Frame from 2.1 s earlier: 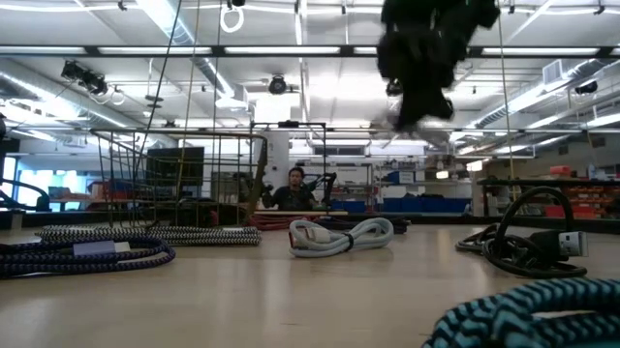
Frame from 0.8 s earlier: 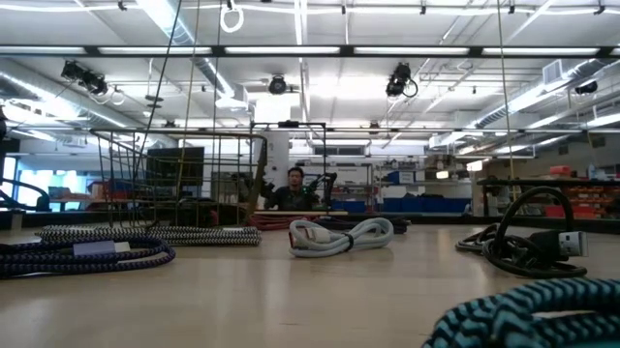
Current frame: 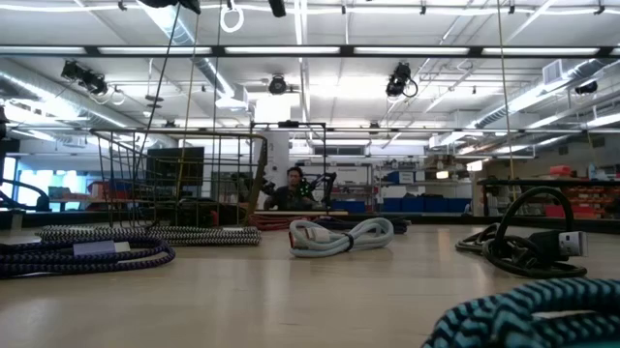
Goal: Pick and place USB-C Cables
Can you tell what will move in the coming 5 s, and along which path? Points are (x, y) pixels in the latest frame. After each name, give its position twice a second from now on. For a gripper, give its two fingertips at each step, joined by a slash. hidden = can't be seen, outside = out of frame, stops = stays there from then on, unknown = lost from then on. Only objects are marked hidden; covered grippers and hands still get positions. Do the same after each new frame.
light grey coiled cable: hidden hidden hidden hidden hidden hidden hidden (189, 138) (193, 199) (194, 209) (194, 208)
robot's left gripper: outside outside outside outside outside outside (250, 87)/(252, 85) (201, 118)/(204, 117) (197, 120)/(212, 114) (233, 101)/(250, 88) (233, 101)/(251, 87)
robot's right gripper: outside outside outside outside outside outside outside outside outside outside (380, 70)/(380, 90)

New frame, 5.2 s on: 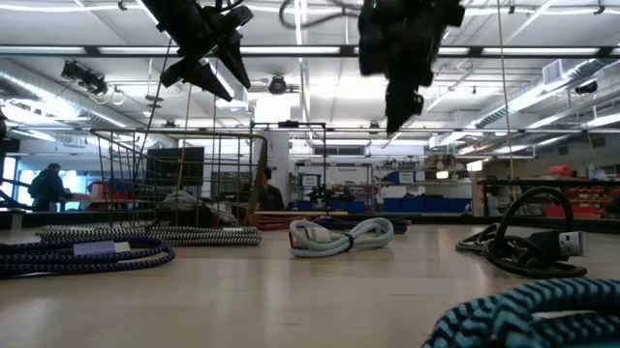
dark navy coiled cable: (360, 225) (360, 225) (360, 225) (363, 225) (367, 224) (355, 186) (326, 91) (297, 36) (257, 38) (219, 76) (208, 122)
robot's left gripper: (233, 101)/(251, 87) (233, 101)/(250, 88) (233, 101)/(250, 87) (233, 101)/(250, 87) (234, 101)/(250, 87) (234, 101)/(250, 87) (234, 100)/(251, 87) (243, 11)/outside outside outside outside
robot's right gripper: (389, 119)/(390, 136) (379, 198)/(382, 204) (371, 214)/(376, 217) (374, 214)/(380, 218) (396, 229)/(402, 233) (402, 228)/(402, 229) (362, 126)/(362, 128) (306, 34)/(306, 36) (257, 29)/(258, 31) (210, 86)/(211, 88) (221, 122)/(223, 123)

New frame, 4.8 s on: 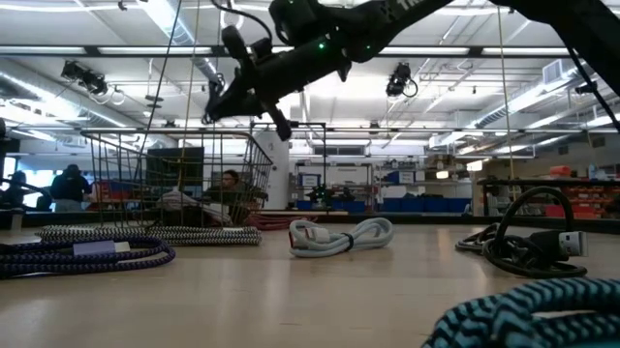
dark navy coiled cable: (214, 100) (200, 155) (193, 188) (192, 196) stops
robot's left gripper: outside outside outside outside (213, 91)/(226, 82) (218, 139)/(228, 141) (218, 144)/(229, 143) (219, 145)/(231, 139) (215, 137)/(227, 129) (229, 73)/(240, 64) (224, 30)/(234, 18)
robot's right gripper: (216, 110)/(217, 112) (213, 113)/(217, 118) (205, 91)/(214, 105) (271, 50)/(277, 62) (325, 25)/(330, 36) (331, 30)/(336, 41) (367, 89)/(369, 96) (364, 102)/(366, 113) (349, 106)/(351, 115) (343, 120)/(346, 127) (327, 172)/(330, 179)

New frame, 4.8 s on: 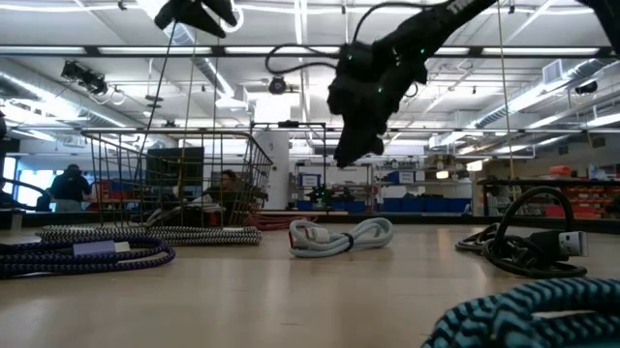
robot's left gripper: (225, 37)/(236, 25) (223, 25)/(232, 12) (222, 26)/(231, 13) (222, 27)/(231, 14) (222, 27)/(231, 14) (217, 33)/(226, 22) (188, 59)/(199, 52) (161, 122)/(171, 116) (164, 138)/(167, 131) (165, 126)/(167, 118) (158, 146)/(157, 142)
robot's right gripper: (336, 159)/(339, 166) (310, 174)/(314, 181) (324, 180)/(328, 187) (319, 192)/(324, 198) (322, 180)/(326, 185) (323, 92)/(323, 93) (322, 46)/(322, 46) (343, 5)/(343, 5) outside outside outside

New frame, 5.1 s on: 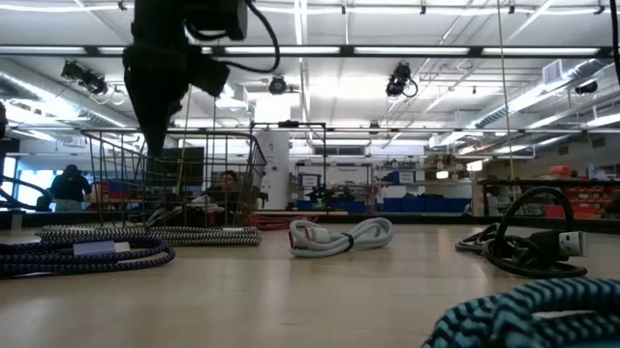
wire basket: (174, 180) (193, 161) (211, 142) (287, 135) (371, 133) (412, 142) (422, 156) (431, 169) (435, 172) (441, 175) (445, 176)
light grey coiled cable: (185, 212) (196, 193) (206, 174) (286, 174) (371, 180) (412, 191) (420, 201) (428, 211) (430, 213) stops
dark navy coiled cable: (189, 196) (193, 178) (198, 159) (268, 164) (349, 169) (388, 178) (394, 188) (400, 198) (402, 201) (404, 203) (406, 205)
black coiled cable: (196, 216) (206, 198) (217, 181) (296, 178) (384, 182) (425, 192) (430, 205) (434, 218) (436, 220) stops
robot's left gripper: (157, 156)/(156, 153) (169, 166)/(169, 166) (222, 111)/(222, 111) (283, 99)/(283, 99) (394, 79)/(394, 79) (398, 121)/(398, 121) (404, 133)/(404, 133) (413, 153)/(413, 153) (417, 157)/(417, 156) (431, 124)/(430, 119) (403, 52)/(406, 47)

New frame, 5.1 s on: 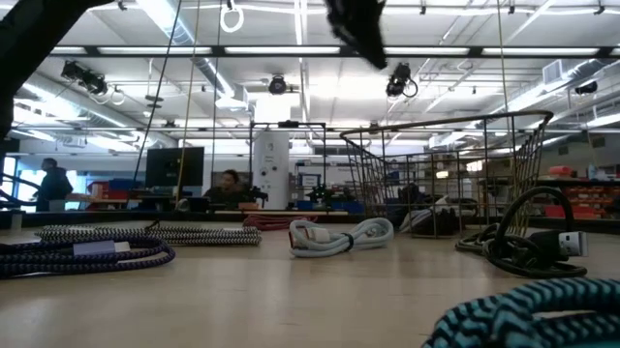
red coiled cable: (279, 222) (279, 222) (279, 222) (279, 222) (279, 222) (279, 222) (280, 218) (292, 179) (345, 99) (400, 63) (415, 112)
robot's left gripper: (378, 68)/(382, 66) (292, 149)/(299, 150) (254, 210)/(261, 214) (270, 212)/(278, 215) (275, 214)/(283, 216) (275, 222)/(284, 222) (270, 235)/(276, 236) (285, 183)/(286, 183) (358, 77)/(359, 76) (402, 67)/(403, 66) (423, 114)/(424, 113)

